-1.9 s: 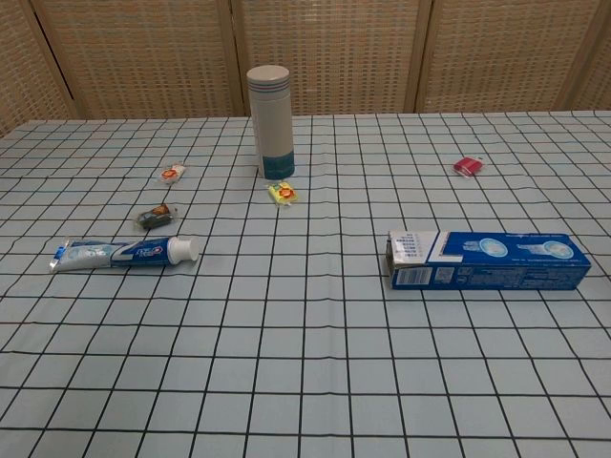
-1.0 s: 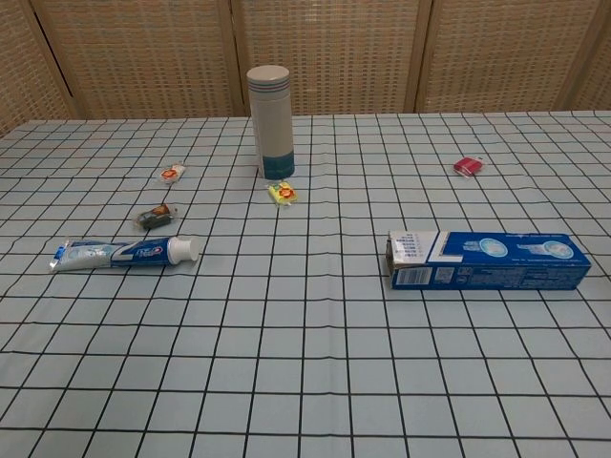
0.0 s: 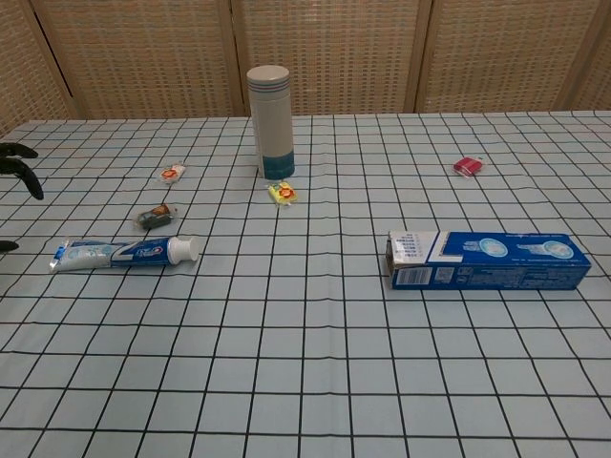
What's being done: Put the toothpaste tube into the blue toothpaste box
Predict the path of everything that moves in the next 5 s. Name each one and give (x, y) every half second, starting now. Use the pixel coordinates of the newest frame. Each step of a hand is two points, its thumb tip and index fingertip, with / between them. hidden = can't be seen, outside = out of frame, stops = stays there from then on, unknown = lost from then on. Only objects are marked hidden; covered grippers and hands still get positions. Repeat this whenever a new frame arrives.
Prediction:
blue and white toothpaste tube: (125, 253) (125, 253) (125, 253) (124, 228) (88, 179) (58, 137) (50, 140) (51, 142) (78, 129) (107, 85) (154, 57)
blue toothpaste box: (487, 260) (487, 260) (487, 260) (487, 260) (487, 260) (487, 260) (487, 260) (482, 257) (439, 211) (400, 175) (379, 149)
left robot hand: (17, 245)/(41, 198) (82, 261)/(103, 220) (112, 277)/(125, 242) (116, 239)/(120, 218) (78, 188)/(87, 167) (40, 148)/(49, 124) (34, 151)/(44, 128) (35, 153)/(45, 131) (63, 139)/(73, 115) (95, 94)/(112, 72) (141, 66)/(159, 41)
right robot hand: outside outside outside outside outside (595, 278)/(547, 202) (547, 288)/(511, 222) (508, 289)/(487, 230) (463, 251)/(452, 186) (428, 218)/(416, 150) (406, 192)/(399, 124)

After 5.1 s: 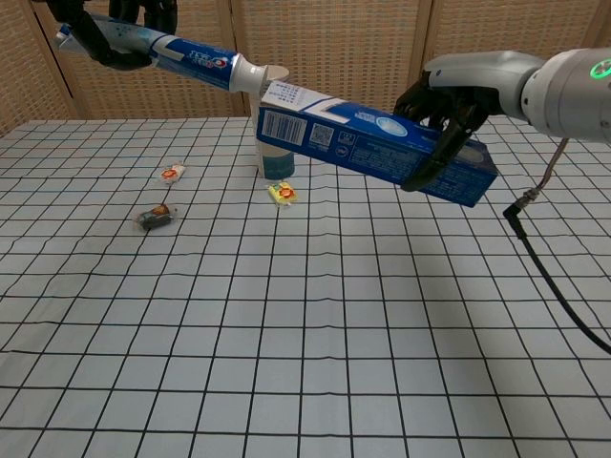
blue and white toothpaste tube: (163, 52) (180, 70) (199, 65) (259, 32) hidden hidden hidden hidden hidden hidden hidden
blue toothpaste box: (374, 144) (379, 144) (372, 138) (363, 102) (376, 64) (388, 52) (426, 20) (457, 22) (533, 200) (512, 255) (512, 273)
left robot hand: (151, 60)/(169, 35) (169, 78)/(187, 55) (186, 71)/(206, 51) (233, 22)/(249, 8) outside outside outside (117, 0)/(158, 0) (65, 103)/(116, 23) (36, 145)/(86, 65) (6, 179)/(48, 97)
right robot hand: (402, 187)/(395, 119) (406, 188)/(398, 121) (398, 185)/(392, 116) (386, 155)/(390, 85) (394, 122)/(405, 55) (402, 108)/(419, 51) (423, 59)/(446, 21) (456, 76)/(475, 21) (545, 233)/(541, 175) (530, 288)/(518, 229) (580, 293)/(545, 195)

